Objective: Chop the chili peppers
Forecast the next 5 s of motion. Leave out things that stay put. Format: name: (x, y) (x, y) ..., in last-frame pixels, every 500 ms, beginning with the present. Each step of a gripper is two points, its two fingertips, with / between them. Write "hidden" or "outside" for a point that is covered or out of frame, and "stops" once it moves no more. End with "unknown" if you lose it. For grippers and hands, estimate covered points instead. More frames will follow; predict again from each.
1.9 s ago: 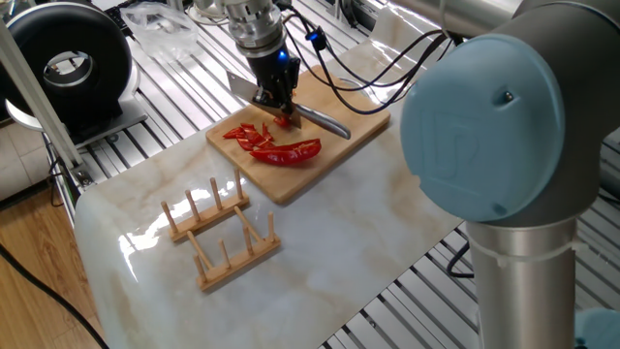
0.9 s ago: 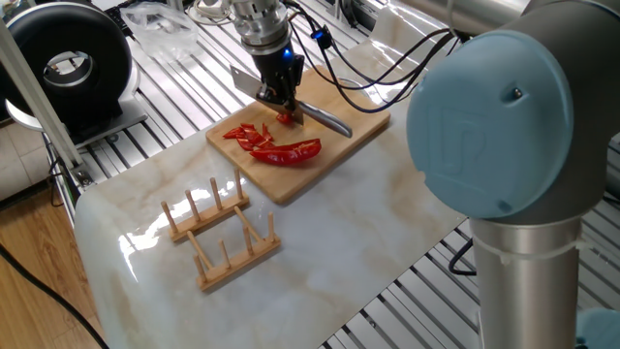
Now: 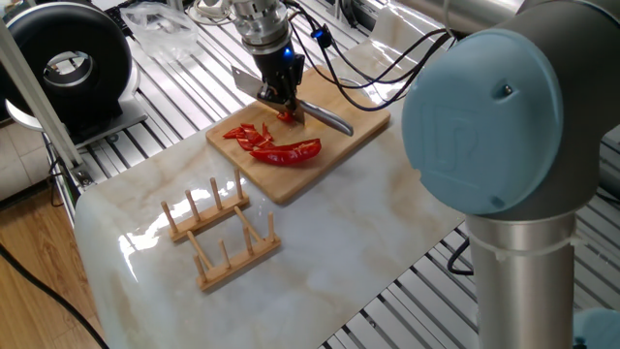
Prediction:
steel cleaver: (288, 103) (290, 102) (289, 103) (286, 102) (285, 102) (284, 103) (285, 104) (280, 98) (278, 96) (277, 98) (273, 101)
gripper: (292, 108)/(292, 108) (294, 108)/(294, 107) (294, 110)/(295, 110) (291, 108)/(292, 107) (293, 111)/(293, 110) (290, 109)/(291, 109) (292, 111)/(293, 110) (286, 103)/(286, 103) (283, 102)/(283, 101) (282, 104)/(283, 104) (278, 108)/(278, 107)

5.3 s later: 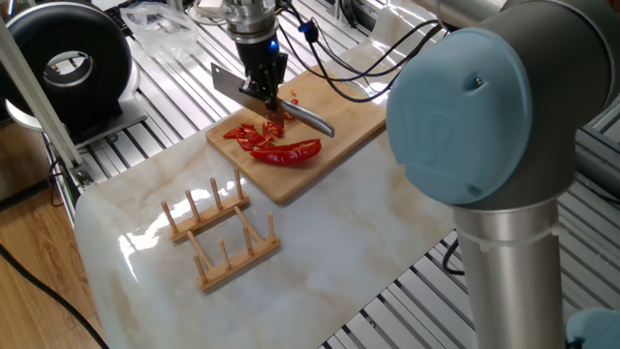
steel cleaver: (268, 102) (261, 105) (265, 97) (272, 88) (276, 83) (280, 79) (282, 74) (285, 71) (288, 70) (294, 67) (299, 65)
gripper: (272, 109)/(273, 108) (264, 111)/(264, 111) (270, 103)/(270, 103) (277, 94)/(277, 94) (283, 85)/(283, 85) (281, 83)/(282, 82) (285, 78)/(285, 78) (285, 78)/(286, 77) (291, 75)/(292, 75) (299, 71)/(300, 70) (303, 70)/(303, 70)

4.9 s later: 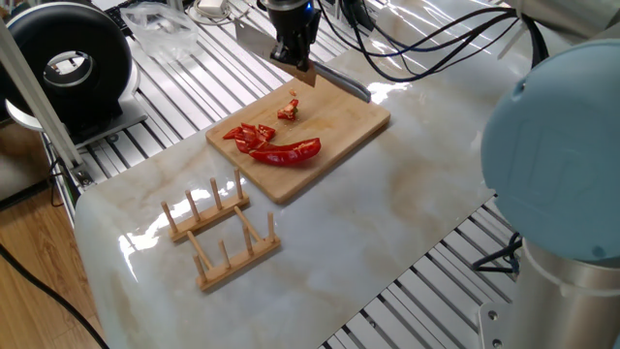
steel cleaver: (299, 65) (298, 64) (294, 66) (288, 69) (278, 74) (273, 79) (271, 88) (271, 91) (274, 95) (279, 98) (286, 100)
gripper: (303, 70)/(304, 70) (303, 70)/(303, 70) (299, 72)/(299, 72) (291, 78)/(292, 77) (283, 82)/(284, 81) (278, 88)/(278, 87) (277, 99)/(278, 98) (279, 99)/(279, 99) (280, 101)/(280, 101) (288, 106)/(288, 106) (292, 107)/(292, 106)

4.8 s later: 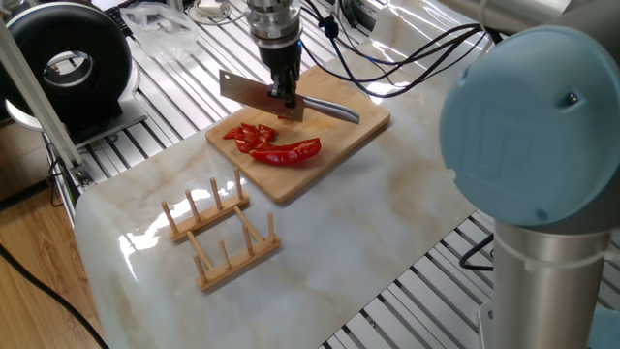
steel cleaver: (284, 99) (290, 101) (294, 107) stops
gripper: (291, 106)/(291, 106) (297, 108)/(298, 108) (299, 114)/(300, 112) (300, 118)/(302, 116) (298, 118)/(301, 114) (294, 118)/(298, 112) (290, 115)/(294, 109) (291, 116)/(295, 109) (290, 118)/(294, 112) stops

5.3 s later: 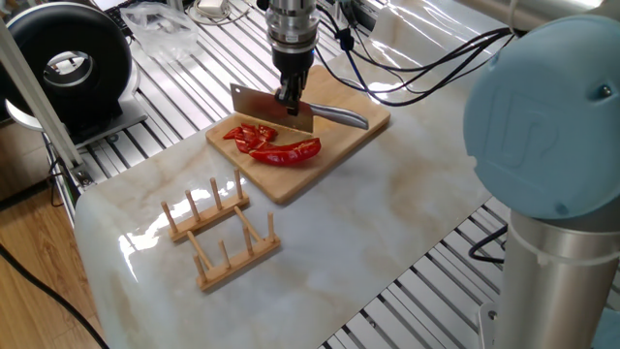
steel cleaver: (294, 110) (291, 100) (280, 87) (269, 82) (267, 84) (271, 80) (279, 82) (288, 86) stops
gripper: (292, 114)/(292, 114) (290, 105)/(290, 104) (275, 89)/(276, 88) (268, 87)/(268, 86) (267, 90)/(267, 89) (273, 84)/(273, 84) (284, 79)/(285, 79) (291, 86)/(291, 86) (297, 92)/(297, 91) (296, 86)/(296, 86) (296, 85)/(296, 84)

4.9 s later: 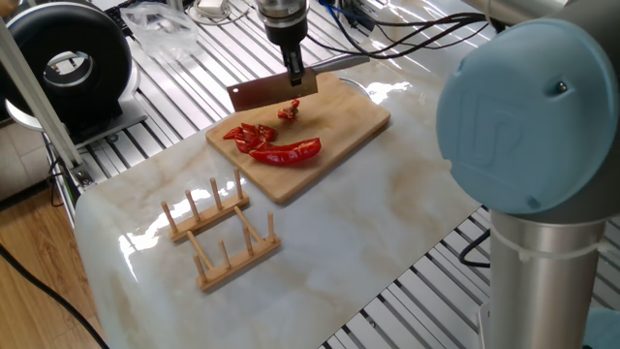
gripper: (296, 85)/(295, 84) (296, 86)/(295, 86) (296, 87)/(296, 87) (298, 87)/(298, 86) (302, 89)/(301, 89) (300, 90)/(300, 89) (298, 91)/(298, 90) (297, 93)/(297, 92) stops

